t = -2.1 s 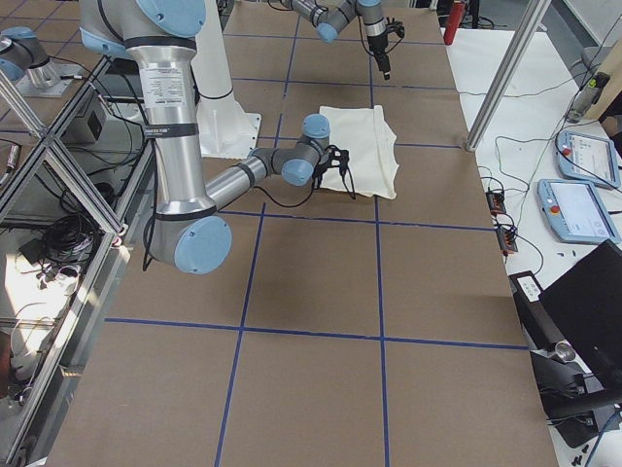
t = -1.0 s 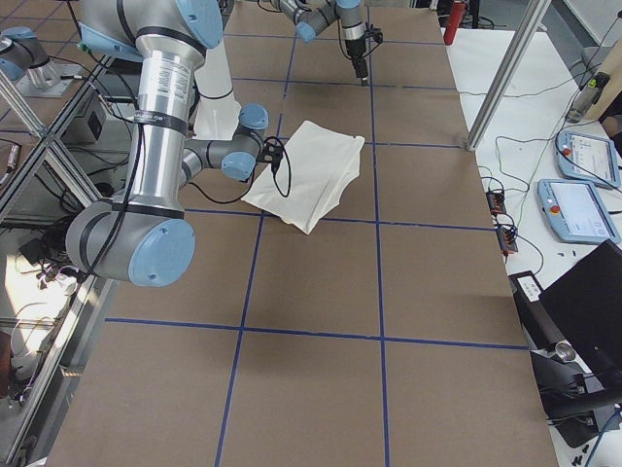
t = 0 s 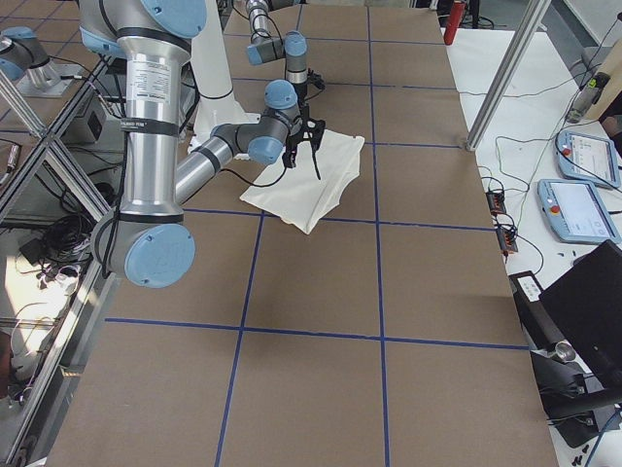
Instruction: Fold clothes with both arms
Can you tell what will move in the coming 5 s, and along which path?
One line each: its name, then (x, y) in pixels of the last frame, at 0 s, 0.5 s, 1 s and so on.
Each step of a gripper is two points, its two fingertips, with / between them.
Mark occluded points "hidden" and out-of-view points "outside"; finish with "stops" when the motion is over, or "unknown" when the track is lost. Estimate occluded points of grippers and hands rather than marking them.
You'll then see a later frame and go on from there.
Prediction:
cream shirt: (307, 174) (307, 174) (307, 174) (319, 165) (333, 152) (343, 148) (353, 145) stops
robot's left gripper: (295, 117)/(303, 126) (299, 120)/(306, 127) (302, 125)/(306, 128) (321, 119)/(321, 119) (356, 111)/(356, 111) (390, 115)/(391, 115) (403, 121)/(403, 121) (409, 116)/(410, 118) (403, 98)/(409, 106) (383, 78)/(388, 86) (376, 74)/(381, 82)
robot's right gripper: (300, 143)/(293, 166) (302, 142)/(295, 165) (303, 142)/(296, 165) (302, 143)/(296, 166) (304, 145)/(297, 168) (306, 149)/(298, 171) (307, 152)/(300, 175) (311, 151)/(304, 174) (316, 152)/(309, 173) (313, 143)/(307, 161) (306, 144)/(302, 158)

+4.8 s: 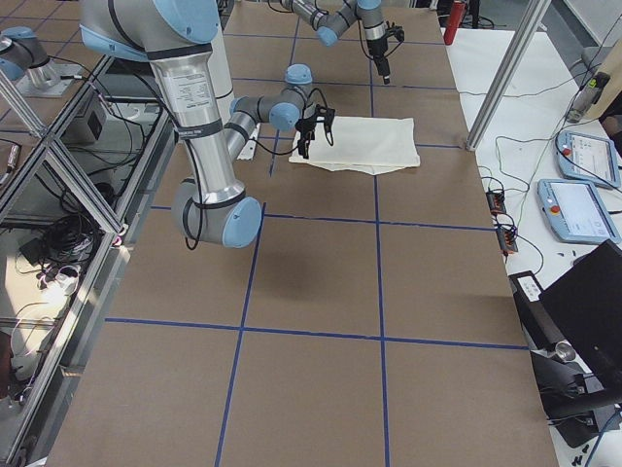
robot's left gripper: (377, 74)/(382, 82) (375, 75)/(380, 83) (373, 77)/(378, 85) (372, 77)/(377, 85) (370, 79)/(375, 87) (370, 80)/(374, 88) (359, 86)/(364, 93) (322, 102)/(330, 108) (300, 107)/(310, 115) (298, 110)/(306, 118) (294, 113)/(302, 121)
robot's right gripper: (308, 141)/(303, 155) (303, 151)/(301, 163) (300, 157)/(298, 168) (300, 159)/(299, 171) (304, 164)/(303, 175) (308, 171)/(307, 183) (317, 151)/(316, 165) (318, 130)/(317, 147) stops

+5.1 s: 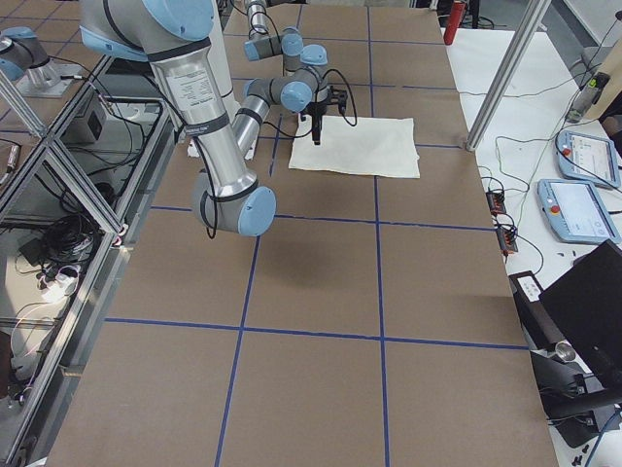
robot's right gripper: (320, 127)/(318, 145) (320, 127)/(318, 145) (320, 128)/(319, 145) (320, 129)/(319, 146) (321, 129)/(319, 146) (320, 128)/(319, 145) (315, 127)/(310, 144) (302, 133)/(294, 148) (302, 145)/(291, 159) (298, 151)/(287, 164) (296, 154)/(284, 168)

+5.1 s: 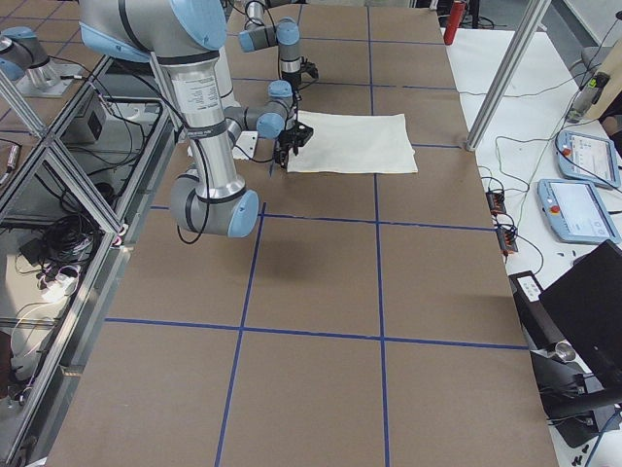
cream shirt: (351, 144) (352, 144) (352, 144) (353, 144) (346, 142) (340, 140) (333, 138) (341, 140) (350, 141) (355, 142) (356, 141)
robot's left gripper: (294, 113)/(294, 113) (294, 113)/(295, 113) (294, 113)/(294, 113) (294, 113)/(294, 113) (291, 108)/(291, 108) (274, 97)/(275, 97) (276, 96)/(276, 96) (309, 92)/(309, 93) (344, 98)/(344, 98) (373, 104)/(374, 105) (384, 99)/(389, 103)
robot's right gripper: (295, 154)/(284, 168) (294, 156)/(286, 166) (295, 159)/(290, 164) (296, 161)/(296, 161) (293, 150)/(293, 150) (276, 138)/(275, 138) (287, 134)/(286, 135) (319, 133)/(319, 134) (353, 134)/(353, 135) (377, 145)/(374, 149) (392, 139)/(383, 155)

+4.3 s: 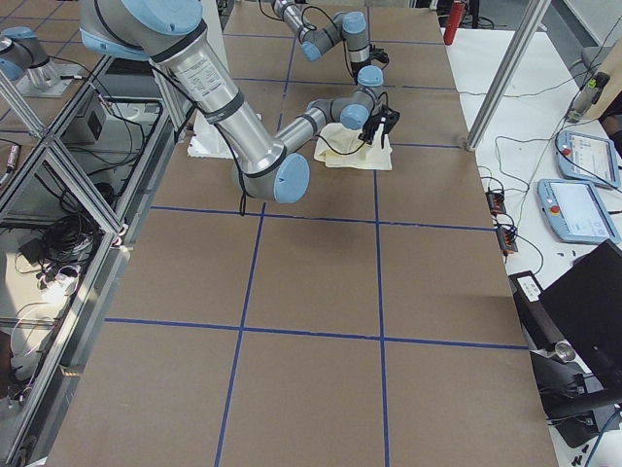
robot's left gripper: (362, 103)/(363, 103) (380, 104)/(382, 105) (386, 90)/(395, 97) (390, 81)/(399, 88) (390, 79)/(398, 85) (390, 78)/(398, 85) (390, 78)/(398, 85) (390, 78)/(398, 85) (389, 78)/(398, 84) (384, 66)/(388, 71) (388, 27)/(387, 36)
robot's right gripper: (368, 140)/(367, 141) (387, 144)/(380, 155) (388, 134)/(378, 151) (360, 134)/(353, 151) (349, 137)/(343, 150) (347, 144)/(347, 146) (356, 143)/(356, 144) (368, 146)/(367, 147) (377, 145)/(374, 153) (396, 149)/(392, 169) (407, 206)/(411, 229)

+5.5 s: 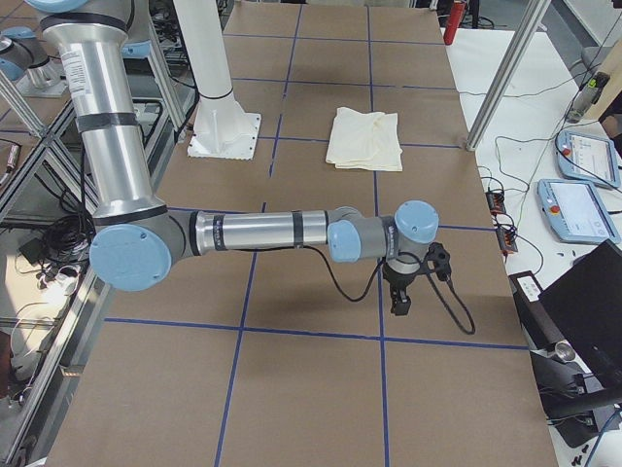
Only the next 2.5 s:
robot's left gripper: outside outside outside outside/(351, 1) stops
robot's right gripper: (388, 277)/(396, 308) (352, 312)/(356, 349) (341, 308)/(342, 344) (344, 304)/(343, 340) stops

